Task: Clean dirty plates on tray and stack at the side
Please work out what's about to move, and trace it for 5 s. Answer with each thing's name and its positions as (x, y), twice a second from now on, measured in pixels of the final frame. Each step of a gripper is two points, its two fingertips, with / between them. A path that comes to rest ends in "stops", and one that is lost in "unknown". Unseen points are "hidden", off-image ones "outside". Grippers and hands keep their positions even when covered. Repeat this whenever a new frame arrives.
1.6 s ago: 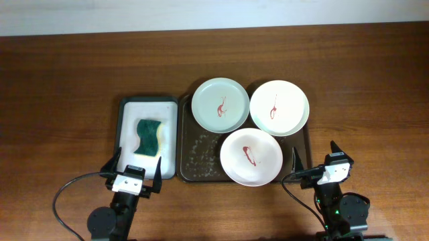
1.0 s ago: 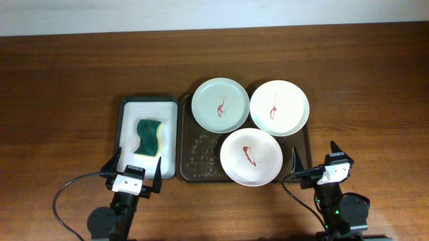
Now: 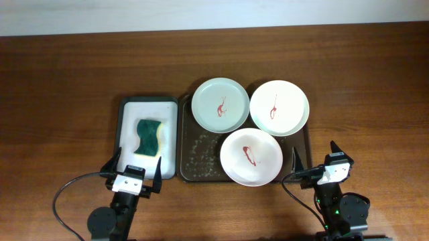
robot's left gripper: (123, 149)/(159, 158) (125, 155)/(159, 160) (120, 150)/(155, 152) (122, 150)/(156, 149) (130, 133)/(158, 132) (143, 140)/(159, 139) (152, 141)/(152, 141) (150, 134)/(150, 134) stops
robot's right gripper: (295, 148)/(330, 143) (293, 151)/(327, 144) (295, 145)/(329, 142) (288, 139)/(320, 139) (283, 138)/(315, 138) (283, 138)/(315, 137) (283, 140)/(315, 140) (279, 149)/(299, 149) (275, 151)/(292, 151) (277, 154)/(286, 154) (278, 155)/(278, 155)

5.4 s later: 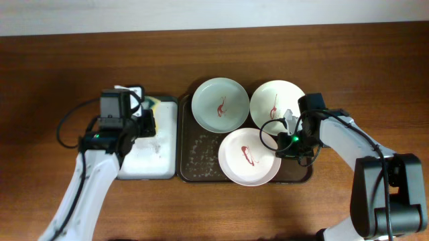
green and yellow sponge: (147, 114) (141, 102) (177, 117) (213, 132) (242, 151) (231, 150) (233, 143) (236, 150) (226, 149) (199, 141) (155, 133)
pale pink plate: (249, 157) (249, 157) (242, 158) (234, 159) (234, 159) (234, 159) (234, 159) (233, 159) (232, 159) (241, 158) (259, 142)
robot's left gripper: (146, 116)/(146, 116) (139, 106)/(139, 106) (144, 113)/(144, 113) (216, 134)/(216, 134) (243, 151)/(243, 151) (230, 151)/(230, 151) (232, 143)/(232, 143) (242, 158)/(242, 158) (222, 151)/(222, 151) (195, 139)/(195, 139) (153, 132)/(153, 132)
robot's right gripper: (277, 155)/(277, 155) (277, 155)/(277, 155) (272, 156)/(272, 156) (261, 157)/(261, 157) (261, 157)/(261, 157) (261, 157)/(261, 157) (261, 158)/(262, 158) (262, 158)/(262, 158) (261, 158)/(261, 158) (271, 154)/(271, 154) (290, 137)/(290, 137)

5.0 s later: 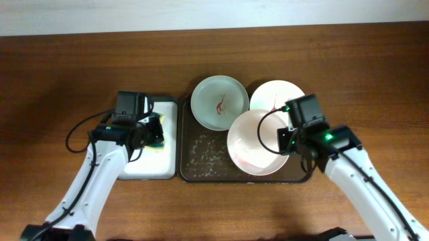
green and yellow sponge: (155, 133) (156, 137) (157, 141) (155, 142) (156, 141) (158, 138) stops
pale pink plate: (259, 142) (259, 126) (259, 111) (307, 110) (343, 118) (343, 127) stops
pale blue-green plate: (220, 102) (220, 102) (220, 102) (220, 102) (220, 102) (220, 102) (220, 102) (220, 102) (219, 109) (217, 126) (221, 140)
robot's left gripper: (153, 132)/(153, 132) (156, 144)/(156, 144) (155, 142)/(157, 142) (146, 138)/(168, 136) (148, 133)/(170, 132) (159, 129)/(159, 129) (145, 142)/(168, 141) (160, 145)/(160, 145) (149, 146)/(171, 145) (148, 146)/(172, 145) (147, 136)/(172, 135)
robot's right gripper: (290, 137)/(290, 137) (280, 116)/(280, 116) (287, 114)/(287, 114) (336, 118)/(336, 118) (377, 138)/(377, 138) (358, 133)/(364, 138) (290, 109)/(298, 110) (247, 121)/(254, 121) (240, 123)/(248, 124) (244, 130)/(244, 130) (250, 145)/(250, 145)

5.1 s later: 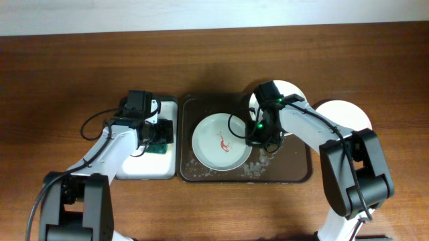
green and yellow sponge: (158, 138) (157, 136) (155, 131) (151, 116) (146, 104) (145, 103) (157, 133) (177, 135) (212, 128) (214, 132) (214, 137)
robot's left gripper: (146, 135)/(171, 134) (155, 142)/(161, 142) (154, 133)/(154, 133) (149, 120)/(150, 120) (143, 106)/(143, 106) (141, 106)/(142, 106) (157, 136)/(157, 136) (175, 131)/(175, 131) (214, 130)/(214, 130) (234, 146)/(234, 146) (224, 139)/(224, 139)

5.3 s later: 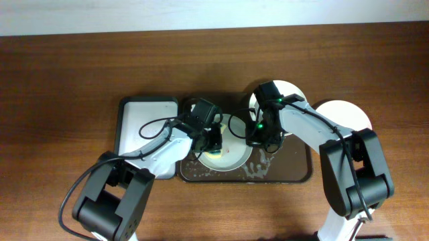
green and yellow sponge: (214, 141) (217, 139) (219, 137) (195, 138) (164, 127) (163, 134) stops
pale blue-green plate: (223, 142) (223, 142) (223, 142) (223, 147) (248, 127) (245, 115) (243, 106) (275, 105) (340, 111) (346, 123) (340, 128)
robot's left gripper: (214, 145)/(214, 145) (233, 150)/(233, 150) (217, 138)/(217, 138) (193, 138)/(193, 138) (163, 130)/(163, 130) (162, 142)/(163, 142) stops
robot's right gripper: (250, 146)/(250, 146) (251, 146)/(251, 146) (251, 146)/(251, 146) (252, 148)/(252, 148) (278, 124)/(278, 124) (270, 115)/(270, 115) (274, 106)/(274, 106) (297, 109)/(297, 109) (376, 130)/(376, 130) (345, 119)/(359, 131) (290, 125)/(312, 134)

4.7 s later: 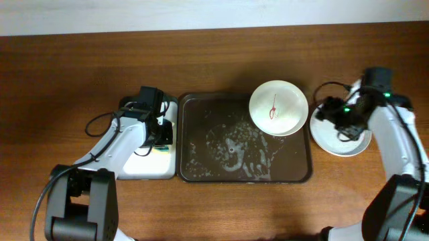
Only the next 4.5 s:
cream white plate: (279, 108) (279, 108) (259, 126) (236, 147) (235, 145) (233, 138) stops
robot's left gripper: (162, 141)/(162, 141) (161, 141)/(162, 141) (161, 141)/(162, 141) (161, 141)/(162, 141) (161, 141)/(162, 141) (161, 141)/(162, 141) (160, 140)/(163, 140) (155, 136)/(174, 135) (160, 130)/(170, 130) (161, 135)/(166, 135)
robot's right gripper: (315, 115)/(338, 128) (290, 128)/(305, 135) (281, 138)/(282, 139) (258, 130)/(271, 133) (253, 130)/(261, 128) (261, 145)/(261, 145) stops

